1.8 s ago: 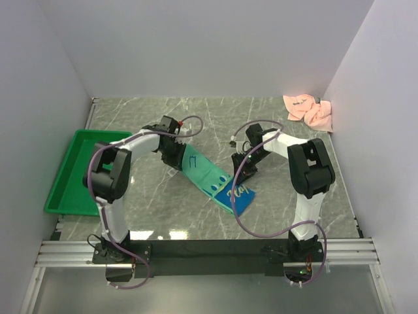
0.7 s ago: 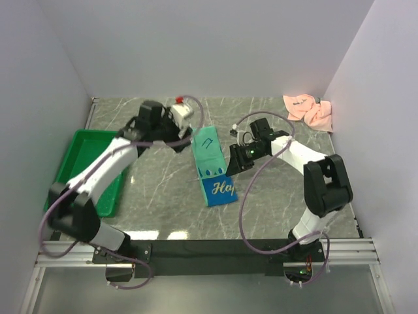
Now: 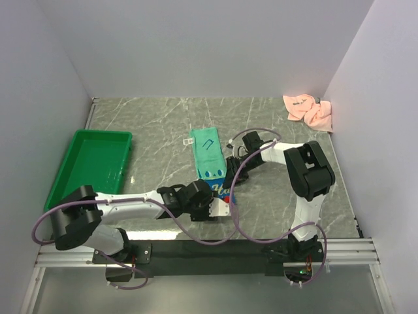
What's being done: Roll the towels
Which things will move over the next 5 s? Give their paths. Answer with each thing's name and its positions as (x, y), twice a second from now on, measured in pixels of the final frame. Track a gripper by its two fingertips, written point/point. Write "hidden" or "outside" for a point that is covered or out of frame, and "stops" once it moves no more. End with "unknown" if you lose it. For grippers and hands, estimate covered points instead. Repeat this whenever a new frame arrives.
robot's left gripper: (208, 201)/(208, 214) (212, 206)/(212, 209) (203, 214)/(203, 214) (205, 209)/(205, 209) (204, 195)/(204, 195) (206, 190)/(206, 190) (204, 187)/(204, 187) (204, 186)/(204, 186) (190, 178)/(193, 185) (200, 191)/(203, 206) (208, 191)/(209, 204)
robot's right gripper: (223, 187)/(225, 188) (223, 188)/(224, 188) (221, 191)/(223, 191) (212, 189)/(214, 189) (212, 192)/(214, 192) (220, 179)/(227, 179) (228, 176)/(232, 177) (219, 185)/(222, 187) stops

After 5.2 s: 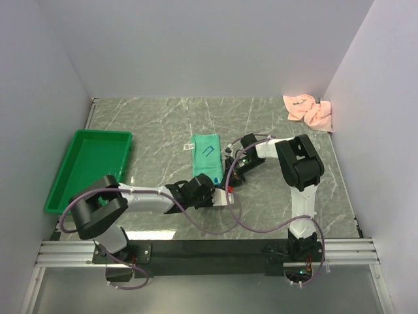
teal and blue towel: (209, 167) (210, 170) (210, 170) (210, 169) (210, 170) (206, 171) (198, 173) (189, 176) (187, 181) stops
robot's left gripper: (209, 193)/(209, 198) (208, 200)/(208, 200) (209, 198)/(209, 198) (210, 197)/(210, 197) (209, 196)/(209, 196) (207, 197)/(208, 197) (193, 199)/(193, 199) (175, 186)/(179, 186) (148, 166)/(155, 174) (174, 196)/(174, 210) (182, 204)/(181, 211)
robot's right gripper: (220, 188)/(220, 189) (229, 151)/(237, 155) (262, 119)/(282, 117) (249, 171)/(261, 153) (220, 203)/(222, 184) (214, 201)/(214, 192) (200, 199)/(199, 197) (189, 204)/(190, 203) (190, 210)/(191, 209) stops

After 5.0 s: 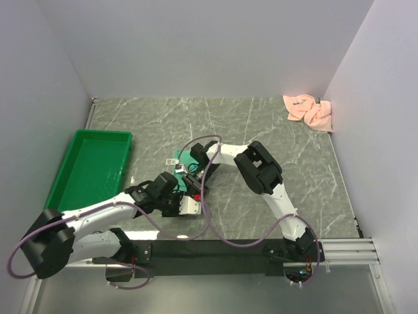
robot's left gripper: (182, 204)/(181, 212) (185, 206)/(185, 206) (186, 203)/(186, 203) (187, 200)/(187, 200) (187, 201)/(187, 201) (185, 198)/(186, 199) (171, 176)/(174, 178) (158, 166)/(164, 173) (177, 191)/(179, 206) (185, 201)/(185, 208) (184, 204)/(184, 208)
robot's right gripper: (190, 209)/(191, 209) (199, 192)/(205, 190) (231, 174)/(237, 168) (216, 204)/(219, 190) (195, 207)/(195, 195) (194, 201)/(194, 201) (195, 211)/(195, 211) (195, 210)/(195, 210) (194, 209)/(195, 209) (193, 206)/(193, 206) (202, 192)/(206, 192)

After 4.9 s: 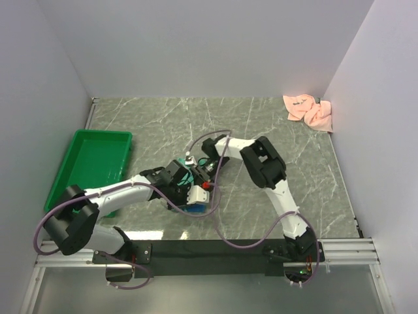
robot's left gripper: (184, 204)/(184, 208) (184, 202)/(184, 205) (185, 199)/(185, 200) (185, 199)/(185, 199) (185, 198)/(185, 198) (174, 171)/(176, 174) (148, 158)/(155, 168) (182, 190)/(180, 206) (185, 197)/(184, 206) (186, 200)/(186, 205) (187, 198)/(187, 201)
robot's right gripper: (195, 199)/(198, 200) (222, 166)/(228, 163) (234, 181)/(241, 173) (194, 206)/(196, 191) (189, 202)/(190, 198) (190, 203)/(190, 203) (190, 202)/(190, 202) (189, 203)/(189, 203) (190, 202)/(191, 202) (200, 193)/(204, 193) (233, 162)/(239, 157)

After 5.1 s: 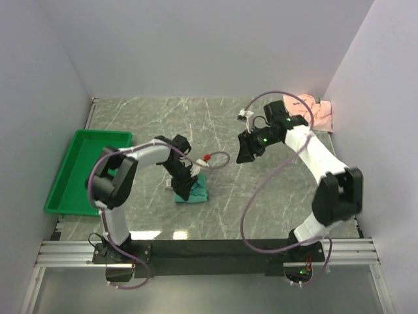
teal and blue towel: (191, 187) (190, 184) (190, 184) (190, 184) (185, 191) (183, 195) (184, 195) (185, 195) (187, 196) stops
robot's left gripper: (187, 196)/(187, 199) (187, 195)/(188, 196) (187, 195)/(188, 195) (185, 193)/(186, 194) (158, 152)/(162, 155) (145, 153)/(151, 161) (169, 193)/(169, 208) (181, 198)/(180, 205) (182, 203)/(182, 203) (184, 199)/(184, 199) (185, 194)/(185, 194)
robot's right gripper: (237, 162)/(242, 156) (224, 189)/(227, 178) (198, 198)/(198, 182) (196, 193)/(196, 193) (192, 202)/(192, 202) (189, 205)/(189, 205) (191, 204)/(192, 204) (191, 203)/(192, 203) (201, 184)/(206, 182) (234, 174)/(240, 168) (217, 194)/(223, 178)

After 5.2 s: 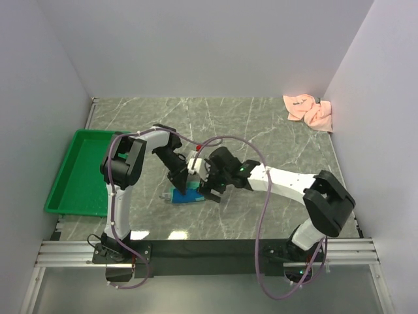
teal and blue towel: (187, 193) (187, 193) (185, 192) (185, 193) (187, 196) hidden hidden (176, 187) (136, 154) (102, 147) (108, 148)
robot's left gripper: (185, 194)/(185, 194) (184, 193)/(185, 194) (179, 184)/(181, 187) (146, 151)/(152, 158) (173, 188)/(172, 207) (185, 191)/(183, 204) (187, 194)/(185, 202) (177, 192)/(178, 199) (128, 147)/(133, 149) (94, 151)/(101, 151) (108, 152)/(114, 151)
robot's right gripper: (206, 198)/(210, 179) (195, 205)/(194, 189) (191, 196)/(191, 193) (191, 198)/(192, 196) (192, 200)/(192, 200) (192, 201)/(192, 202) (194, 200)/(195, 201) (215, 172)/(222, 173) (228, 167)/(236, 167) (231, 169)/(239, 169) (231, 169)/(240, 169)

